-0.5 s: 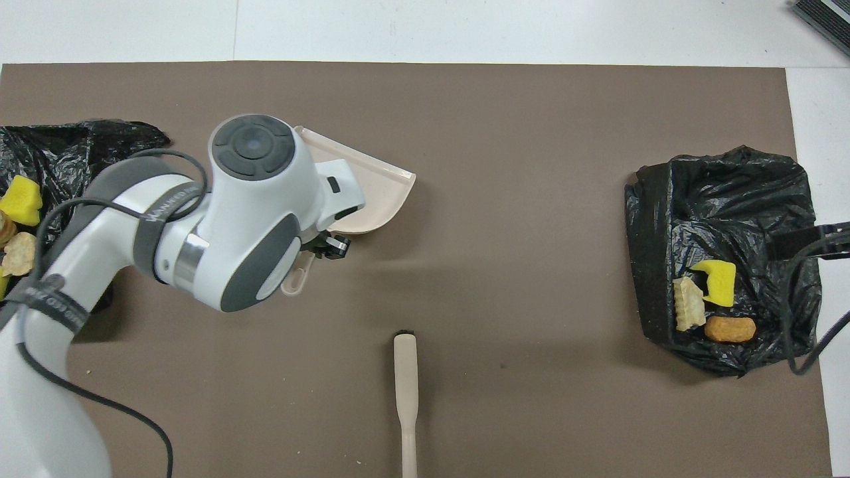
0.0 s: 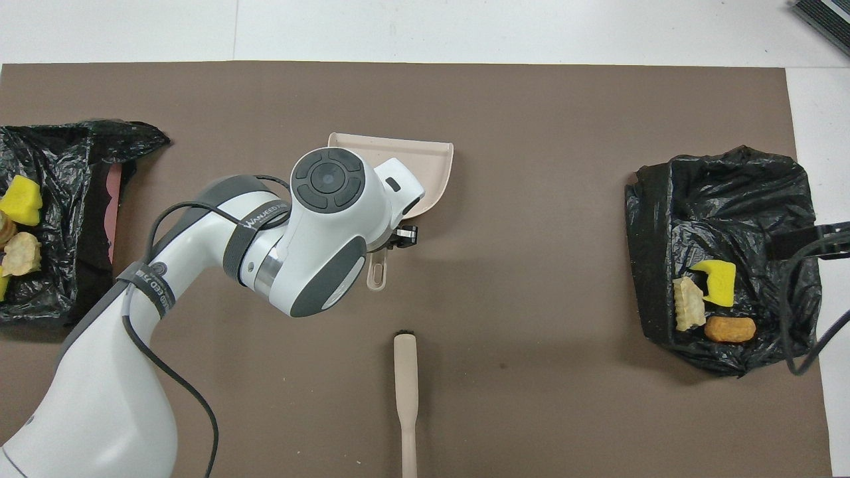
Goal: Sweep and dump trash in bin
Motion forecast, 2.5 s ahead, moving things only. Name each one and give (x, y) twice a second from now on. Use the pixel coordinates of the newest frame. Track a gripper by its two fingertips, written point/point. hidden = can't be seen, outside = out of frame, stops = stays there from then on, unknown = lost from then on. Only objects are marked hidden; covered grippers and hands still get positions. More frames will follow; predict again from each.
robot's left gripper: (387, 241)/(370, 240) (398, 245)/(381, 244) (404, 247)/(359, 244) (273, 217)/(213, 207) (135, 225)/(61, 216) (58, 254)/outside

